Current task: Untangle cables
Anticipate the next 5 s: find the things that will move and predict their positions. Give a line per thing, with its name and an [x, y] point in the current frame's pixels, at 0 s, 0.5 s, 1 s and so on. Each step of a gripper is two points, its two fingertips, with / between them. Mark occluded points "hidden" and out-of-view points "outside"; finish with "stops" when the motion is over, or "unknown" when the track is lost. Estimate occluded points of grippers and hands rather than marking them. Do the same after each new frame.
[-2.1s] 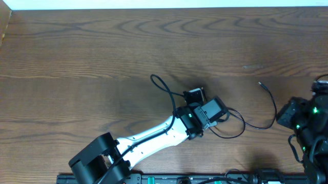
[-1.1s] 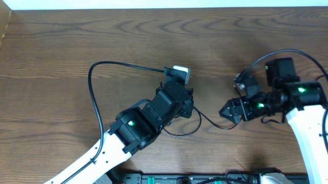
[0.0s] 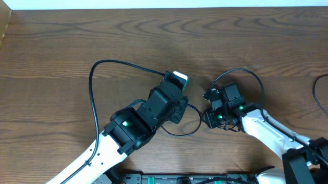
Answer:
black USB cable: [197, 117] [193, 116] [192, 116] [192, 116] [192, 116] [191, 116] [192, 118] [198, 121] [209, 112] [214, 115] [219, 117]
robot's left gripper: [171, 91]/[185, 98] [171, 91]/[185, 98] [170, 93]/[184, 99] [169, 94]/[183, 101] [169, 94]/[183, 101] [169, 94]/[183, 101] [169, 94]/[183, 101] [169, 94]/[183, 101] [171, 94]/[187, 102] [179, 97]/[194, 105] [181, 96]/[196, 104]
robot's right gripper: [202, 118]/[208, 116] [188, 123]/[195, 121] [184, 114]/[191, 114] [184, 110]/[190, 110] [186, 113]/[191, 113] [186, 114]/[190, 114] [187, 115]/[187, 115] [196, 117]/[196, 117] [209, 99]/[209, 99] [209, 100]/[209, 100] [216, 127]/[230, 129]

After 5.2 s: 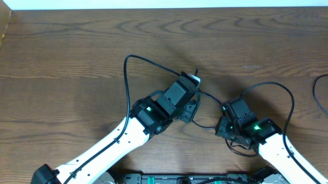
black USB cable: [221, 119] [222, 119] [221, 117] [215, 112] [215, 111] [222, 111] [225, 111] stops
robot's left gripper: [181, 96]/[196, 104] [181, 96]/[196, 104] [181, 96]/[196, 104] [181, 97]/[196, 105] [181, 97]/[196, 105] [181, 97]/[199, 107] [189, 95]/[207, 108] [199, 96]/[205, 104] [200, 96]/[205, 101] [200, 96]/[205, 102] [202, 99]/[204, 102]
robot's right gripper: [217, 127]/[228, 132] [207, 117]/[219, 131] [210, 119]/[215, 125] [210, 116]/[210, 116] [216, 107]/[216, 107] [224, 105]/[224, 105] [221, 105]/[221, 105] [219, 108]/[219, 108] stops

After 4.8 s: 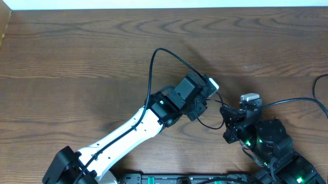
black USB cable: [227, 112] [227, 112] [227, 112] [228, 111] [231, 110] [232, 109] [231, 111] [231, 114] [233, 123] [236, 117] [235, 116]
robot's left gripper: [201, 98]/[203, 101] [201, 100]/[204, 103] [203, 104]/[204, 106] [203, 105]/[204, 106] [202, 106]/[203, 107] [203, 95]/[212, 108] [205, 96]/[211, 106] [205, 102]/[206, 103] [199, 110]/[199, 111] [210, 103]/[211, 104] [214, 104]/[215, 105]
robot's right gripper: [221, 109]/[221, 109] [221, 109]/[221, 109] [221, 109]/[221, 109] [222, 108]/[222, 108] [229, 104]/[229, 104] [227, 105]/[227, 105] [224, 108]/[224, 108] [227, 109]/[227, 109] [278, 118]/[278, 118] [242, 113]/[270, 114] [234, 111]/[254, 107]

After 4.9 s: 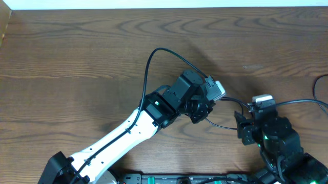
black USB cable: [236, 116] [239, 112] [246, 107] [252, 107] [255, 108] [255, 108] [256, 110] [256, 114] [249, 122] [235, 112] [229, 104]
robot's left gripper: [214, 103]/[214, 104] [215, 109]/[215, 110] [204, 99]/[216, 119] [207, 102]/[218, 122] [211, 89]/[224, 100] [216, 95]/[231, 97] [228, 111]/[243, 112] [234, 118]/[245, 120] [211, 120]/[211, 121] [188, 98]/[189, 98] [193, 86]/[197, 87]
robot's right gripper: [235, 112]/[255, 108] [236, 100]/[236, 100] [250, 98]/[250, 98] [265, 103]/[265, 103] [264, 103]/[264, 103] [264, 104]/[264, 104] [265, 105]/[265, 105] [265, 105]/[265, 105] [276, 114]/[276, 114] [286, 120]/[286, 120] [278, 121]/[278, 121]

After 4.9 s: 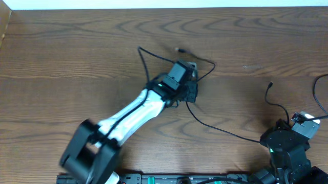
black USB cable: [229, 103] [231, 108] [222, 108] [217, 108] [217, 108] [217, 108] [217, 108] [217, 102] [229, 72] [297, 49] hidden
robot's left gripper: [193, 89]/[194, 90] [194, 87]/[210, 101] [182, 84]/[199, 98] [168, 97]/[185, 114] [165, 101]/[182, 118] stops
robot's right gripper: [280, 120]/[280, 120] [270, 117]/[270, 117] [243, 111]/[247, 111] [204, 93]/[229, 93] [195, 130]/[216, 126] [188, 142]/[205, 134] [192, 141]/[203, 136] [195, 136]/[195, 136] [209, 60]/[209, 60] outside outside

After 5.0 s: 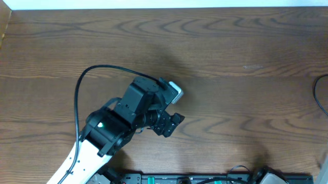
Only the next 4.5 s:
black USB cable: hidden hidden hidden [323, 88] [321, 103] [320, 112] stops
robot's left gripper: [166, 102]/[183, 118] [169, 103]/[186, 117] [174, 101]/[190, 115] [176, 102]/[192, 117] [176, 103]/[192, 117] [154, 86]/[176, 97] [96, 92]/[126, 93] [26, 132]/[58, 121] [6, 152]/[39, 132] outside/[28, 138]
robot's right gripper: outside outside outside outside outside [291, 42]/[305, 53] [211, 57]/[228, 52] [175, 78]/[195, 62] [169, 94]/[188, 73] [188, 121]/[214, 97]

